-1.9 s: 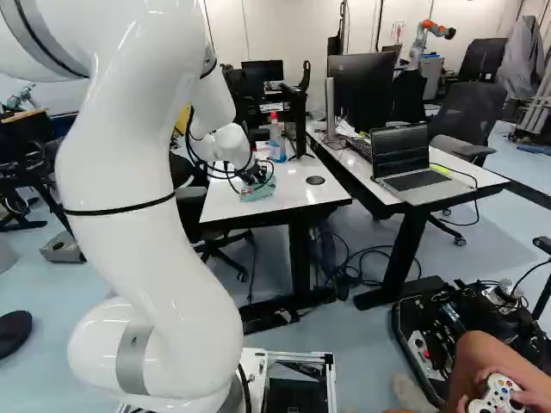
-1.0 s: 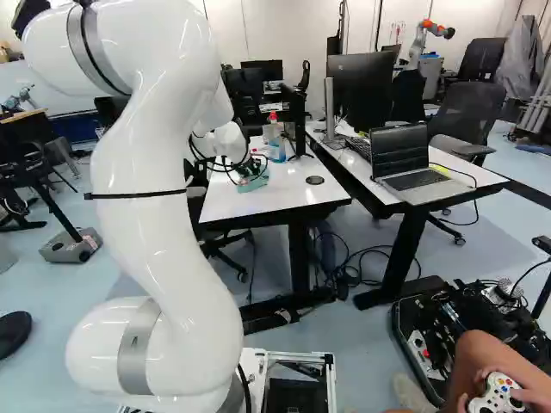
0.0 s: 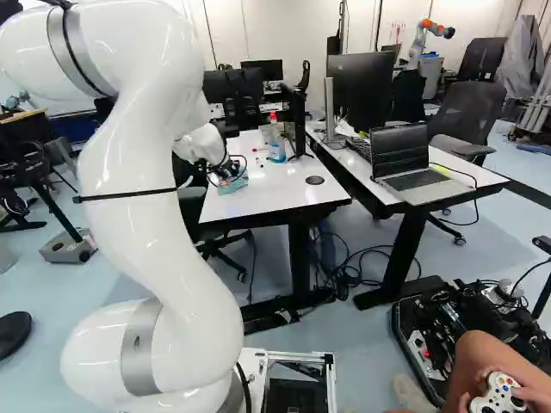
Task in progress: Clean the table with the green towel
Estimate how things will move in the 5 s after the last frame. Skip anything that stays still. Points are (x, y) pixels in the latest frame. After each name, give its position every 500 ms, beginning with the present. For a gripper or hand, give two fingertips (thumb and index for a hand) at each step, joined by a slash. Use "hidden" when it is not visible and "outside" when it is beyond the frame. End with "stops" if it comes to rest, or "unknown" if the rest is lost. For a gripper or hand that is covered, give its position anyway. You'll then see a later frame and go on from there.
green towel: (232, 182) (230, 186) (234, 189) (238, 190) (236, 190) (228, 191) (225, 192) (222, 194) (222, 195) (232, 193) (243, 191)
human hand on the right: (512, 391)/(478, 379) (512, 391)/(478, 379) (512, 394)/(478, 379) (514, 399)/(479, 380) (515, 401)/(480, 380) (515, 402)/(480, 379) (515, 402)/(480, 379) (513, 400)/(479, 379) (511, 397)/(477, 379) stops
robot's right gripper: (233, 180)/(238, 179) (228, 185)/(233, 184) (237, 187)/(242, 187) (240, 188)/(245, 188) (238, 186)/(244, 185) (230, 188)/(236, 187) (228, 190)/(234, 189) (226, 192)/(233, 191) (226, 195)/(233, 194) (233, 195)/(239, 194) (247, 190)/(253, 189)

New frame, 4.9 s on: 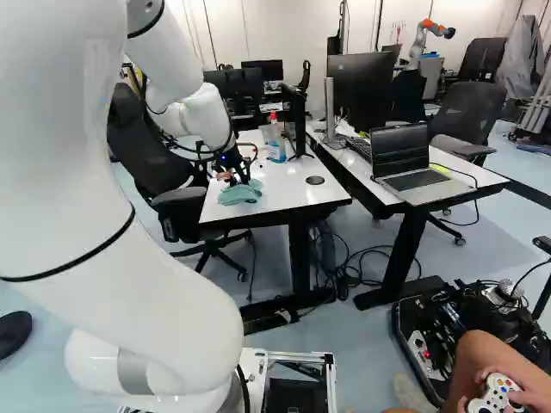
green towel: (240, 192) (254, 188) (268, 184) (281, 181) (295, 179) (308, 178) (314, 177) (316, 185) stops
human hand on the left: (464, 398)/(470, 402) (468, 394)/(474, 398) (471, 392)/(477, 395) (469, 394)/(475, 397) (462, 402)/(469, 405) (458, 407)/(466, 409) (463, 401)/(469, 404) (469, 394)/(476, 397) stops
human hand on the right: (509, 395)/(476, 379) (512, 391)/(480, 376) (515, 389)/(483, 375) (514, 391)/(481, 376) (508, 391)/(475, 382) (501, 389)/(472, 386) (504, 383)/(475, 382) (510, 376)/(482, 376) (508, 377)/(484, 376) (507, 379)/(482, 376) (506, 381)/(479, 378)
robot's right gripper: (244, 191)/(250, 190) (258, 186)/(264, 186) (272, 182)/(278, 182) (285, 180)/(291, 180) (298, 178)/(304, 178) (311, 176)/(317, 176) (318, 175)/(324, 176) (311, 173)/(331, 176) (304, 170)/(337, 174) stops

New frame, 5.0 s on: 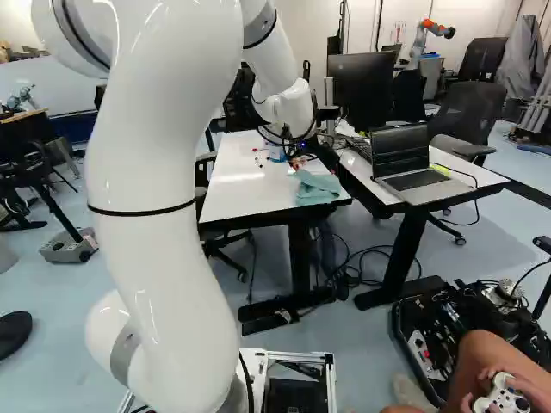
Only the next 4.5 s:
robot's right gripper: (302, 171)/(335, 174) (297, 171)/(330, 175) (287, 173)/(320, 176) (274, 177)/(307, 180) (259, 183)/(293, 185) (247, 190)/(283, 191) (239, 195)/(277, 195) (236, 198)/(274, 198) stops

